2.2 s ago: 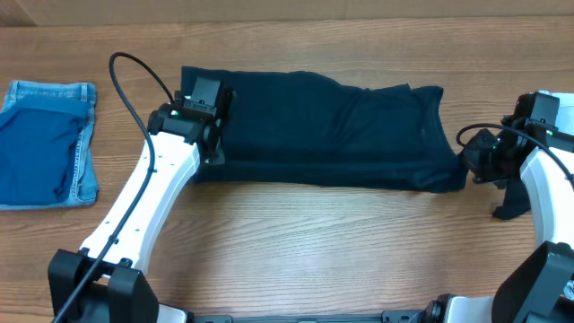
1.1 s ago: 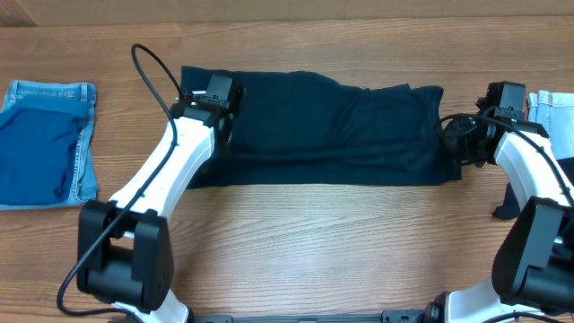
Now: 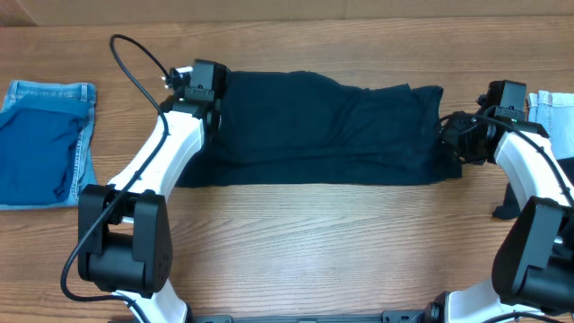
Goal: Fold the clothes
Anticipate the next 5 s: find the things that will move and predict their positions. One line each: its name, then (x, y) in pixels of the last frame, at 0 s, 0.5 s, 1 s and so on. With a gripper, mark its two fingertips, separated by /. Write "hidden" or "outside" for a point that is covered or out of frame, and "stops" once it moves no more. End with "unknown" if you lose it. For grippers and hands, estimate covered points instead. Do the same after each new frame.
robot's left gripper: (179, 121)/(187, 119) (210, 120)/(233, 119) (192, 128)/(216, 126) (210, 146)/(210, 146) (185, 137)/(188, 136) (178, 134)/(178, 134) (198, 137)/(201, 137) (167, 140)/(192, 133) (183, 139)/(207, 133) (185, 131)/(185, 131) (168, 132)/(186, 127)
robot's right gripper: (440, 131)/(458, 145) (439, 127)/(461, 144) (438, 127)/(461, 145) (438, 128)/(460, 145) (438, 128)/(460, 145) (439, 138)/(456, 151) (428, 167)/(445, 179) stops

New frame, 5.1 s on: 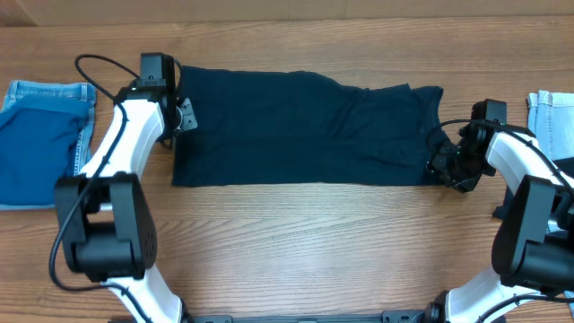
dark navy shirt: (309, 132) (309, 132) (310, 134) (313, 143) (313, 144) (313, 144) (310, 151) (306, 163) stops
robot's left gripper: (169, 128)/(187, 123) (186, 139)/(202, 136) (195, 162)/(212, 160) (191, 202)/(204, 200) (193, 200)/(193, 200) (201, 154)/(201, 154) (202, 189)/(202, 188) (192, 220)/(193, 220) (177, 156)/(200, 149) (164, 120)/(189, 113) (171, 127)/(196, 119)
robot's right gripper: (426, 169)/(445, 182) (435, 148)/(453, 160) (434, 152)/(445, 159) (431, 187)/(450, 198) (431, 187)/(454, 200) (431, 186)/(454, 199) (430, 186)/(453, 199) (431, 186)/(453, 199) (447, 107)/(485, 129) (394, 107)/(430, 114) (387, 114)/(416, 116)

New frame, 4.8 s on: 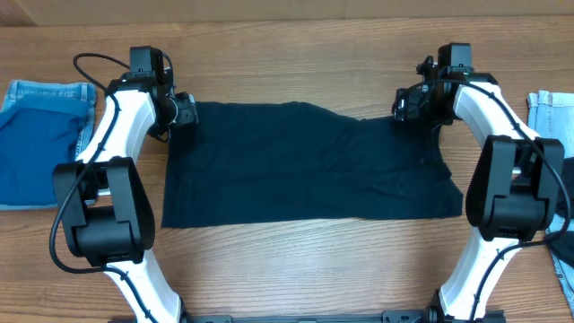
robot's right gripper: (393, 110)/(425, 115) (393, 119)/(418, 119) (407, 119)/(407, 119) (413, 105)/(420, 106) (409, 94)/(435, 98) (394, 108)/(420, 109) (405, 116)/(406, 116) (415, 111)/(442, 118) (405, 100)/(424, 102) (404, 111)/(423, 113) (412, 116)/(413, 116)

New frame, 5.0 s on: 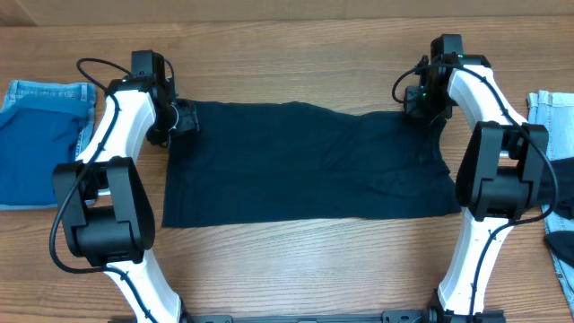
dark navy shirt: (306, 165) (308, 163) (308, 163) (308, 163) (308, 163) (308, 160) (308, 158) (310, 163) (310, 171) (314, 178) (316, 180)
robot's left gripper: (172, 135)/(197, 128) (172, 135)/(197, 128) (168, 130)/(199, 121) (156, 102)/(186, 92) (174, 99)/(191, 94) (185, 102)/(185, 102) (169, 93)/(169, 93) (159, 115)/(160, 115) (162, 126)/(164, 126) (172, 138)/(173, 137) (159, 150)/(171, 145)
robot's right gripper: (412, 116)/(413, 116) (419, 97)/(419, 97) (421, 95)/(421, 95) (422, 96)/(422, 96) (422, 99)/(422, 99) (422, 99)/(422, 99) (435, 86)/(435, 86) (444, 97)/(444, 97) (462, 118)/(463, 118) (460, 133)/(463, 134) (460, 136)/(467, 139)

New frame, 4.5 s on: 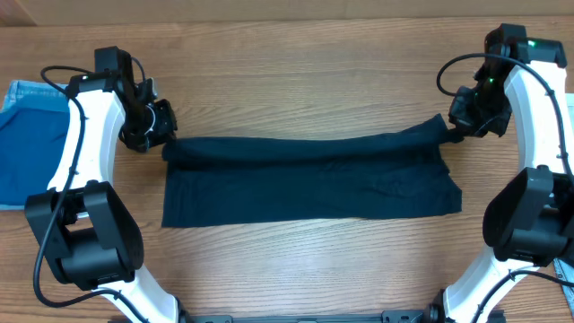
dark navy shirt: (314, 178) (316, 180) (317, 181) (316, 181) (315, 178) (313, 176) (312, 174) (311, 174) (310, 174) (287, 173) (231, 170)
robot's left gripper: (172, 138)/(173, 137) (159, 150)/(171, 145) (192, 136)/(197, 135) (180, 134)/(186, 133) (189, 178)/(191, 178) (173, 150)/(190, 147) (173, 144)/(200, 137) (150, 153)/(185, 142) (163, 167)/(189, 160) (175, 169)/(176, 169) (95, 159)/(95, 158)
robot's right gripper: (460, 133)/(463, 134) (460, 136)/(467, 139) (431, 147)/(437, 149) (426, 149)/(433, 151) (426, 149)/(433, 152) (426, 149)/(433, 152) (434, 147)/(451, 156) stops

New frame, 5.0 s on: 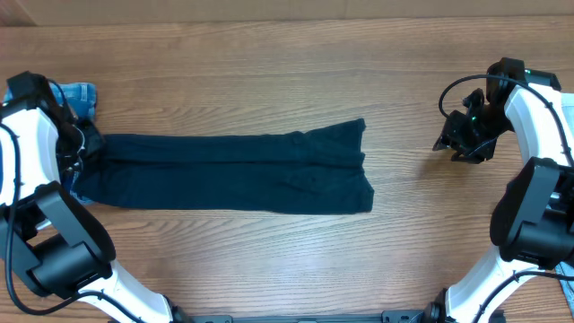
dark navy shirt: (231, 170) (253, 170) (270, 170) (275, 170) (276, 170) (276, 170) (276, 170) (276, 170) (276, 170) (294, 168) (316, 165)
robot's left gripper: (95, 159)/(95, 158) (164, 138)/(164, 138) (207, 142)/(208, 142) (229, 149)/(231, 149) (227, 148)/(254, 153) (233, 153)/(234, 153) (278, 182)/(279, 182) (230, 142)/(230, 142) (203, 139)/(204, 139) stops
robot's right gripper: (434, 149)/(452, 159) (434, 149)/(452, 159) (434, 149)/(452, 159) (434, 149)/(452, 159) (434, 149)/(452, 159) (434, 149)/(452, 159) (434, 149)/(452, 159) (381, 149)/(408, 159) (351, 156)/(375, 166) (342, 163)/(360, 174) (345, 169)/(346, 170)

